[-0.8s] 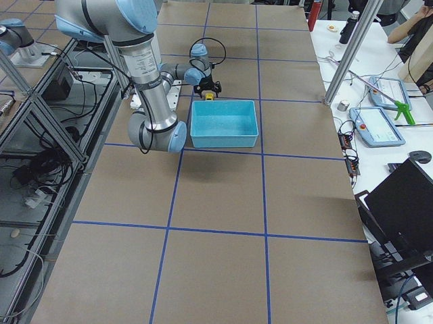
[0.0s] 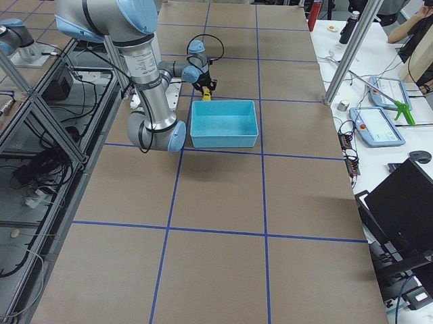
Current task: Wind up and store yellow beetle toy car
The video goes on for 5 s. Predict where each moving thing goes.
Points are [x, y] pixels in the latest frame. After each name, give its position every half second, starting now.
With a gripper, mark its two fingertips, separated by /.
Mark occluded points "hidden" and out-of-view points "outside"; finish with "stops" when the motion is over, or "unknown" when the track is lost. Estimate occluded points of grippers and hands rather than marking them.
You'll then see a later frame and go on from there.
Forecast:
yellow beetle toy car: [207, 95] [212, 97] [218, 99] [222, 104] [223, 119] [222, 123] stops
robot's right gripper: [204, 94]/[212, 94] [212, 72]/[220, 73] [219, 82]/[228, 82] [219, 103]/[228, 103] [220, 118]/[228, 118] [216, 122]/[225, 121] [215, 113]/[232, 113] [239, 99]/[255, 107] [260, 143]/[268, 160] [248, 180]/[251, 201] [239, 198]/[241, 220]

